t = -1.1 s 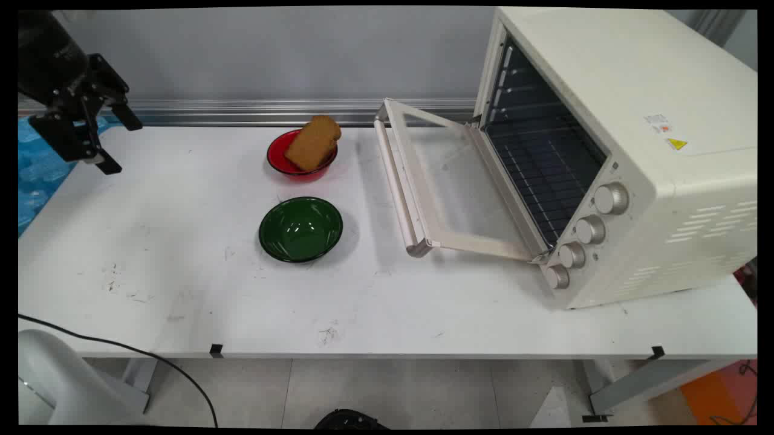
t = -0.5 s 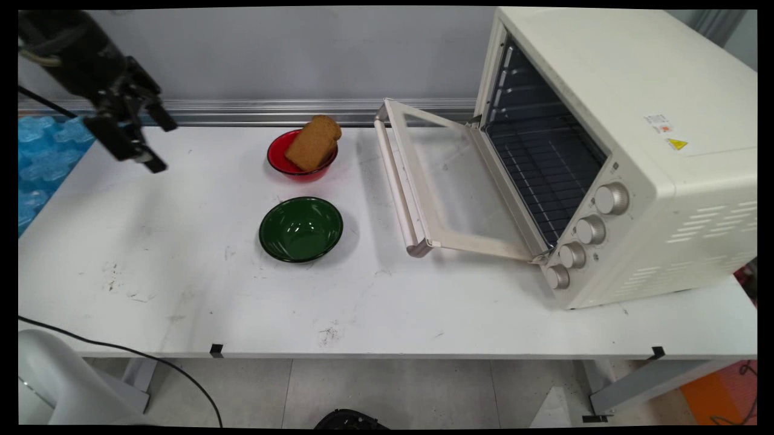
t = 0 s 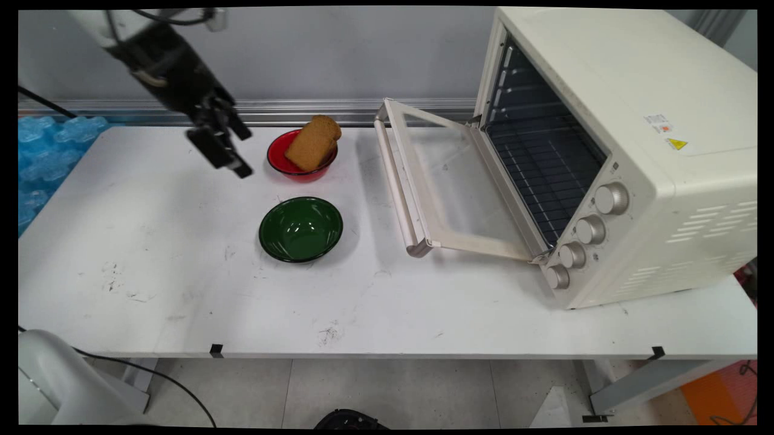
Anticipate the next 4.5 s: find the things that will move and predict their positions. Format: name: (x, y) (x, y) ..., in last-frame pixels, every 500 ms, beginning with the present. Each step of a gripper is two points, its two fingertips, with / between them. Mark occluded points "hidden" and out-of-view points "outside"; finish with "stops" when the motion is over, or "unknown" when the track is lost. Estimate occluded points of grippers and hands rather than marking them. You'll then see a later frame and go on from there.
glass oven door with handle: (450, 181) (450, 181) (450, 181) (450, 181) (450, 181) (450, 181) (450, 181) (457, 175) (465, 167) (469, 163)
black robot gripper: (247, 174)/(247, 135) (299, 185)/(295, 148) (346, 196)/(339, 160) (366, 205)/(359, 170) (381, 213)/(374, 182) (390, 210)/(387, 199) (404, 210)/(402, 204) (417, 198)/(415, 192) (430, 184)/(427, 178) (437, 176)/(434, 170)

